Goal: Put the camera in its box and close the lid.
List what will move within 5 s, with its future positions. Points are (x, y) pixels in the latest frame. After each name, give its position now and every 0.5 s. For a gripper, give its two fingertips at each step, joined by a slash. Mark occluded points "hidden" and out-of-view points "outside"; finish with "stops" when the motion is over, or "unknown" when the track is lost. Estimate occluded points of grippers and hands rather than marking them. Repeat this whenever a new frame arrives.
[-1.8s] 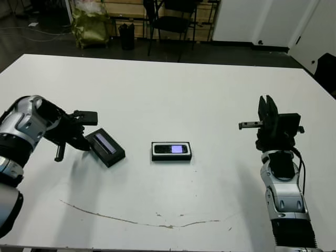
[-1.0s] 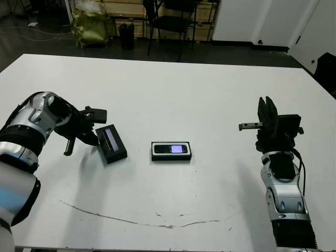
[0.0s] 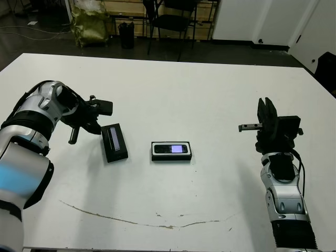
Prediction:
black box lid: (114, 143) (120, 142) (125, 142) stops
left gripper: (102, 131)/(100, 134) (114, 133)/(112, 136) (119, 135)/(117, 138) (116, 105)/(116, 108) (111, 79)/(116, 83) (104, 100)/(126, 110) (107, 120)/(139, 134) (108, 131)/(141, 140) (108, 142)/(142, 147) (109, 146)/(142, 152) (110, 146)/(142, 151)
right gripper: (260, 98)/(267, 97) (260, 99)/(266, 98) (260, 99)/(266, 98) (259, 100)/(266, 99) (258, 100)/(265, 100) (256, 101)/(262, 101) (254, 106)/(260, 105) stops

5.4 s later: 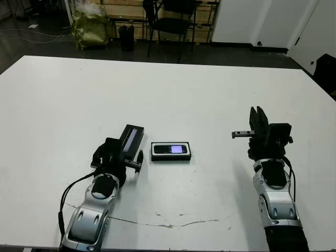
black box lid: (128, 143) (128, 143) (128, 143) (128, 142) (128, 141) (126, 131) (124, 115) (121, 100) (135, 105) (145, 120) (147, 128)
left gripper: (110, 145)/(141, 150) (109, 146)/(140, 151) (111, 144)/(140, 149) (114, 141)/(139, 148) (117, 138)/(138, 147) (118, 127)/(135, 137) (117, 110)/(132, 121) (116, 94)/(128, 106) (130, 97)/(139, 112) (140, 111)/(147, 128) (142, 118)/(147, 136)

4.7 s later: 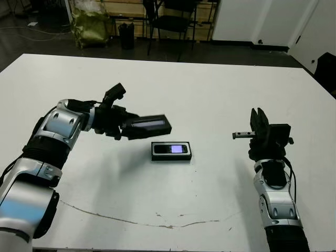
black box lid: (147, 127) (147, 128) (147, 130) (150, 134) (154, 139) (161, 140) (167, 142) (171, 144) (172, 144) (173, 145) (178, 145)
left gripper: (142, 118)/(148, 135) (142, 119)/(147, 136) (141, 120)/(147, 138) (144, 123)/(149, 141) (149, 127)/(154, 144) (156, 128)/(161, 148) (161, 130)/(166, 149) (165, 132)/(170, 151) (165, 134)/(170, 152) (166, 134)/(171, 153) (171, 134)/(177, 154)
right gripper: (253, 108)/(259, 108) (252, 108)/(258, 108) (251, 108)/(257, 108) (250, 108)/(256, 108) (249, 109)/(255, 108) (249, 109)/(255, 108) (250, 110)/(256, 109) (250, 114)/(256, 114) stops

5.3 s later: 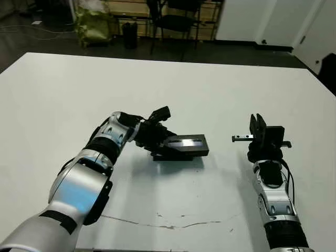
black box lid: (185, 145) (191, 139) (180, 132) (174, 130) (173, 135) (174, 140) (173, 143) (172, 146) (171, 146) (170, 146) (167, 144)
left gripper: (177, 135)/(185, 154) (183, 129)/(190, 147) (172, 122)/(179, 142) (167, 119)/(173, 140) (168, 123)/(171, 145) (168, 127)/(170, 149) (168, 130)/(169, 152) (168, 132)/(168, 155) (167, 133)/(167, 156) (165, 134)/(165, 156) (160, 133)/(161, 156)

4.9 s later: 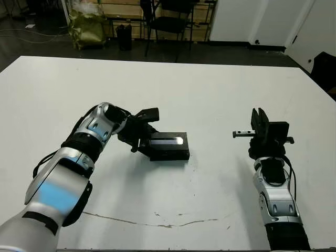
black box lid: (167, 144) (167, 144) (170, 145) (172, 145) (174, 144) (174, 144) (172, 144) (170, 147) (169, 156) (169, 158) (169, 149)
left gripper: (160, 133)/(161, 156) (160, 133)/(161, 156) (163, 133)/(164, 156) (165, 133)/(166, 156) (168, 133)/(169, 155) (168, 133)/(169, 155) (164, 134)/(166, 156) (162, 136)/(164, 158) (165, 140)/(163, 169) (165, 141)/(164, 171) (159, 137)/(166, 160)
right gripper: (254, 109)/(260, 108) (253, 110)/(259, 110) (254, 110)/(259, 109) (253, 111)/(259, 111) (252, 113)/(258, 112) (251, 112)/(257, 112) (249, 114)/(254, 113) (246, 115)/(252, 114) stops

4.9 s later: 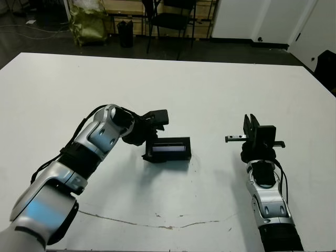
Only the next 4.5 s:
left gripper: (159, 139)/(167, 161) (161, 131)/(164, 160) (148, 114)/(155, 143) (134, 97)/(145, 127) (139, 109)/(149, 138) (143, 121)/(152, 150) (147, 131)/(154, 159) (147, 133)/(154, 161) (147, 135)/(153, 163) (148, 135)/(153, 164)

